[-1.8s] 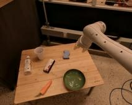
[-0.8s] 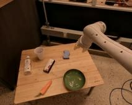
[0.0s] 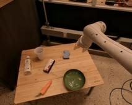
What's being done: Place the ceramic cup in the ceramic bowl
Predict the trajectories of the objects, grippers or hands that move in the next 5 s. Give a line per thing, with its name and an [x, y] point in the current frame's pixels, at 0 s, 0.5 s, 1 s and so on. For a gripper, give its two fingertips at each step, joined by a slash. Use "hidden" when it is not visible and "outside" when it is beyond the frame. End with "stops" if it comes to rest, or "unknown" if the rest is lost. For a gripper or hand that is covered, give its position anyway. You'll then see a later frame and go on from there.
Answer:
robot's right gripper: [83, 52]/[73, 49] [75, 47]/[67, 44] [66, 47]/[57, 45] [60, 44]/[52, 43] [56, 47]/[48, 47] [50, 47]/[42, 48] [50, 47]/[42, 47] [51, 48]/[43, 48] [49, 50]/[41, 50] [48, 50]/[40, 50] [48, 51]/[40, 51]

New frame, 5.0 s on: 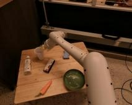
translucent white cup: [39, 53] [39, 53] [37, 54] [43, 48] [55, 52] [67, 57] [78, 66] [86, 75] [80, 75] [76, 74] [75, 75]
robot's right gripper: [48, 51]/[40, 51] [46, 52]/[39, 52] [41, 51]/[41, 52] [49, 48]/[48, 48] [61, 51]/[60, 51] [73, 58]/[72, 57] [85, 68]/[84, 68] [92, 76]/[91, 76] [84, 74]/[83, 74] [81, 74]/[80, 74] [80, 74]/[78, 74]

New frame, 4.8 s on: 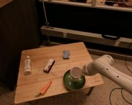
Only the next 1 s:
robot's right gripper: [81, 74]/[80, 74] [82, 75]/[75, 74] [86, 75]/[72, 73]

